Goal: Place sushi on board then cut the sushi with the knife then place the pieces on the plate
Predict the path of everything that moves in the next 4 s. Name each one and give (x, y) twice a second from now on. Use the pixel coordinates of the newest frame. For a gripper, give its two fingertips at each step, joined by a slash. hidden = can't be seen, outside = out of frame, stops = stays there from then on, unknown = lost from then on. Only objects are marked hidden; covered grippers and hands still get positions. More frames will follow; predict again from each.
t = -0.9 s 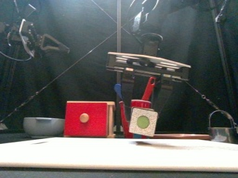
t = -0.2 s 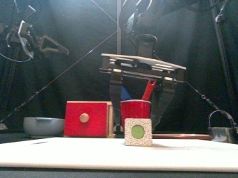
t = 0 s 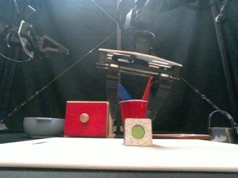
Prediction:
robot's left gripper: (67, 50)/(67, 49) (69, 46)/(69, 46) (71, 43)/(71, 42) (74, 46)/(74, 46) (77, 48)/(77, 48) (77, 51)/(77, 51) (76, 55)/(76, 54) (74, 58)/(74, 58) (74, 59)/(74, 59)
robot's right gripper: (114, 107)/(146, 113) (157, 75)/(179, 80) (177, 69)/(185, 77) (165, 62)/(167, 69) (158, 66)/(156, 70) (153, 79)/(151, 79) (154, 89)/(148, 87) (154, 93)/(148, 90) (152, 90)/(148, 88)

